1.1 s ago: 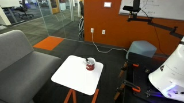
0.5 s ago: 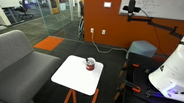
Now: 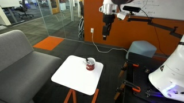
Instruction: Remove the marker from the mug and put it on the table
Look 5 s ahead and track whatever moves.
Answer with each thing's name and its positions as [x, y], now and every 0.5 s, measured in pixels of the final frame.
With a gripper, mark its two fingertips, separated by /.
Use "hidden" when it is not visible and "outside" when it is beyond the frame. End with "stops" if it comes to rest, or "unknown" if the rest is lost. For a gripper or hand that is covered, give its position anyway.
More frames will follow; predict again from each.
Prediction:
white marker with black cap: [89, 62] [89, 62] [89, 62] [89, 62] [89, 62] [89, 62] [89, 63] [89, 62] [89, 57] [86, 62] [81, 71]
gripper: [107, 35]/[104, 39] [99, 49]/[95, 54] [94, 58]/[92, 61] [93, 59]/[92, 62] [92, 61]/[91, 62] [91, 62]/[90, 63] [90, 62]/[90, 63] [91, 62]/[90, 63] [89, 55]/[88, 56] [87, 58]/[87, 60] [80, 69]/[79, 70]

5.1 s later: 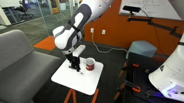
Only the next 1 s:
gripper: [79, 69]/[79, 71] [79, 72]/[78, 74] [77, 68]/[75, 72]

